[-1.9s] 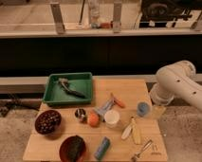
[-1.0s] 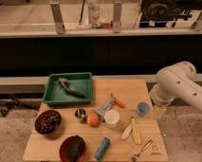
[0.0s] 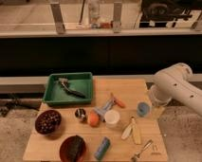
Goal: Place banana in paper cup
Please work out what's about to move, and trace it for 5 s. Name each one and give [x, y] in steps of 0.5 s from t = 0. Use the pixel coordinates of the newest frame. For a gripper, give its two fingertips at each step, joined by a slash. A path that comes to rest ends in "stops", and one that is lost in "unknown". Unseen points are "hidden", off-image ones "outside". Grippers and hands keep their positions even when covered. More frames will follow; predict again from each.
robot's right gripper: [156, 117]/[147, 94] [154, 116]/[144, 94] [152, 115]/[141, 93] [149, 114]/[137, 93] [147, 113]/[135, 93] [143, 111]/[131, 92] [144, 114]/[131, 96] [142, 112]/[129, 94] [141, 112]/[128, 95] [140, 112]/[127, 95] [137, 108]/[125, 91]

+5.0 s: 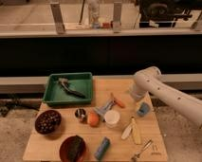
robot's right gripper: [137, 108]/[125, 91] [135, 109]/[123, 93] [133, 108]/[122, 92] [132, 108]/[120, 92] [131, 108]/[120, 93] [129, 109]/[119, 93] [128, 109]/[118, 94] [135, 110]/[123, 94] [139, 114]/[123, 100] [140, 121]/[122, 108] [138, 124]/[127, 116]

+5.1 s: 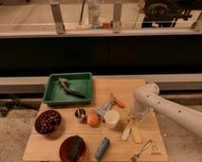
peeled toy banana: [132, 131] [127, 130] [129, 127] [131, 124] [132, 120] [133, 115] [133, 111] [127, 109] [121, 108] [113, 110] [110, 112]
robot's right gripper: [137, 123]/[128, 117] [134, 120]/[133, 119] [136, 119]/[133, 116] [138, 117]/[135, 115] [141, 112]/[137, 109] [142, 107]/[138, 104] [143, 103]/[139, 100] [137, 102]/[132, 97] [130, 101]/[124, 97] [123, 102]/[117, 97] [122, 106]/[114, 99]

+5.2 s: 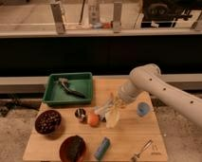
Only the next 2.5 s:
peeled toy banana: [109, 113] [108, 115] [108, 117] stops
robot's right gripper: [122, 108]/[111, 98] [124, 112]/[106, 97] [127, 111]/[110, 96] [129, 110]/[111, 95] stops

